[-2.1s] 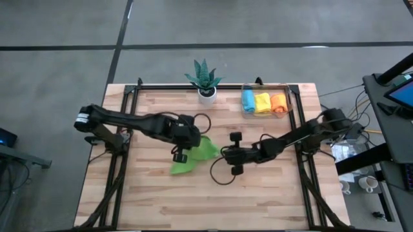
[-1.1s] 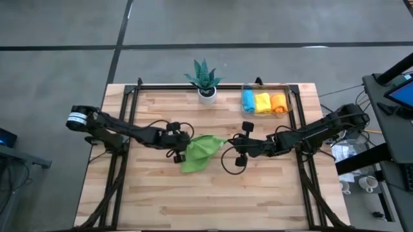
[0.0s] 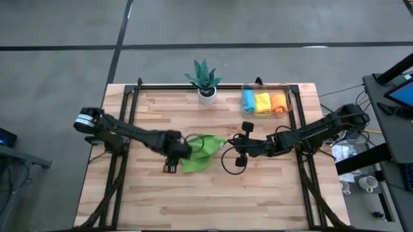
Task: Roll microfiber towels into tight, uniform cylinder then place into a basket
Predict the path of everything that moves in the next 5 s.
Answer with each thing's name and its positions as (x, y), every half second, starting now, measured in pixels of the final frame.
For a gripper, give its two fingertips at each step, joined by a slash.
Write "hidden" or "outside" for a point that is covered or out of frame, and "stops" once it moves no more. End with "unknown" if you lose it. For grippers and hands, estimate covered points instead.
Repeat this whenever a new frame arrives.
green microfiber towel: (200, 152) (200, 152) (201, 152) (201, 151) (203, 126) (201, 107) (204, 121) (207, 125) (201, 100) (205, 92) (206, 102)
robot's left gripper: (177, 149)/(176, 157) (183, 157)/(180, 164) (185, 157)/(183, 162) (183, 157)/(183, 158) (177, 114)/(177, 114) (166, 80)/(166, 80) (174, 107)/(174, 107) (178, 106)/(178, 106) (170, 63)/(170, 63) (180, 84)/(180, 84) (189, 109)/(189, 109)
robot's right gripper: (228, 141)/(228, 141) (228, 141)/(228, 141) (228, 141)/(228, 141) (228, 141)/(228, 141) (235, 111)/(235, 111) (243, 86)/(243, 86) (242, 122)/(242, 122) (246, 113)/(246, 113) (259, 72)/(259, 71) (252, 91)/(252, 91) (246, 110)/(246, 110)

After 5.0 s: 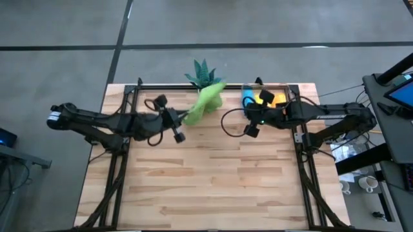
green microfiber towel: (206, 102) (204, 141) (203, 169) (208, 155) (207, 152) stops
robot's left gripper: (189, 109)/(189, 109) (205, 147)/(205, 147) (202, 115)/(202, 115) (198, 119)/(198, 119) (192, 114)/(192, 114) (191, 116)/(191, 116) stops
robot's right gripper: (246, 110)/(246, 110) (239, 125)/(241, 121) (239, 124)/(240, 120) (228, 142)/(228, 138) (201, 166)/(201, 166) (194, 151)/(194, 151) (210, 137)/(210, 137) (223, 135)/(223, 135) (210, 157)/(210, 156) (204, 157)/(203, 151) (205, 150)/(204, 146)

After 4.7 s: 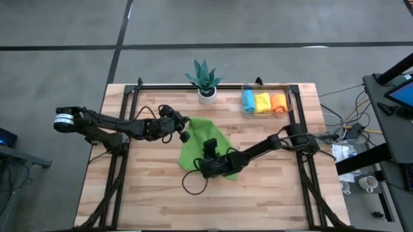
green microfiber towel: (208, 151) (208, 151) (209, 151) (211, 153) (213, 159) (214, 155) (214, 153) stops
robot's left gripper: (190, 118)/(190, 118) (190, 118)/(190, 118) (188, 119)/(188, 119) (188, 127)/(188, 127) (188, 141)/(188, 141) (186, 132)/(186, 132) (190, 120)/(190, 120) stops
robot's right gripper: (203, 155)/(203, 150) (206, 148)/(206, 144) (208, 142)/(208, 142) (233, 141)/(233, 141) (234, 137)/(234, 137) (242, 134)/(242, 134) (240, 136)/(242, 133) (241, 132)/(244, 128) (246, 134)/(249, 129) (241, 136)/(242, 131) (238, 133)/(240, 129)

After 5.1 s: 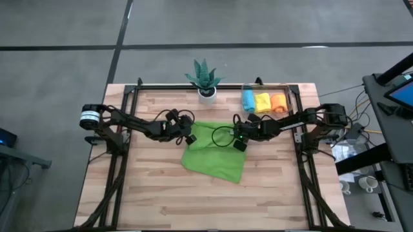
robot's right gripper: (238, 133)/(240, 129) (239, 131)/(239, 131) (240, 130)/(240, 130) (241, 129)/(241, 129) (239, 137)/(241, 134) (239, 130)/(239, 125) (240, 133)/(239, 128) (240, 132)/(240, 129) (240, 131)/(240, 131) (239, 128)/(239, 128) (245, 123)/(245, 123)

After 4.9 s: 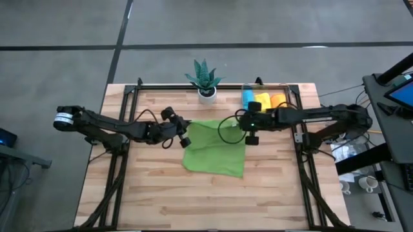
green microfiber towel: (215, 147) (213, 135) (209, 106) (216, 116) (206, 144) (208, 151) (209, 125) (208, 118) (207, 110) (209, 122) (211, 133)
robot's left gripper: (191, 121)/(191, 121) (195, 108)/(195, 108) (183, 79)/(183, 79) (175, 96)/(175, 96) (174, 132)/(174, 132) (182, 147)/(182, 147) (177, 84)/(177, 84) (176, 69)/(176, 69) (198, 112)/(198, 112) (207, 139)/(207, 139) (210, 108)/(210, 108)
robot's right gripper: (242, 123)/(242, 123) (247, 111)/(247, 111) (249, 93)/(249, 93) (250, 114)/(250, 114) (247, 144)/(247, 144) (248, 148)/(248, 148) (255, 92)/(255, 92) (255, 77)/(255, 77) (248, 91)/(248, 91) (245, 109)/(245, 107) (246, 107)/(247, 105)

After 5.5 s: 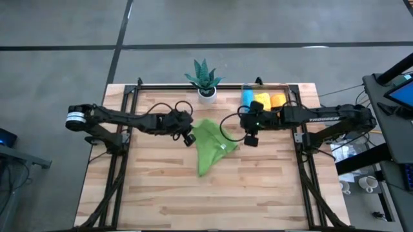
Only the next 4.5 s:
green microfiber towel: (212, 144) (213, 144) (213, 144) (213, 144) (213, 144) (212, 139) (212, 136) (213, 138) (214, 139) (217, 157)
robot's left gripper: (193, 126)/(193, 126) (197, 121)/(197, 121) (198, 121)/(198, 121) (198, 122)/(198, 122) (198, 122)/(198, 122) (196, 118)/(196, 118) (186, 85)/(186, 85) (177, 81)/(177, 81) (181, 139)/(181, 139) (185, 173)/(185, 173)
robot's right gripper: (241, 126)/(241, 122) (234, 153)/(233, 144) (227, 154)/(225, 147) (228, 151)/(227, 148) (228, 150)/(228, 150) (233, 136)/(233, 135) (249, 89)/(249, 89) (248, 94)/(248, 94) (246, 146)/(246, 146) (249, 184)/(249, 184)

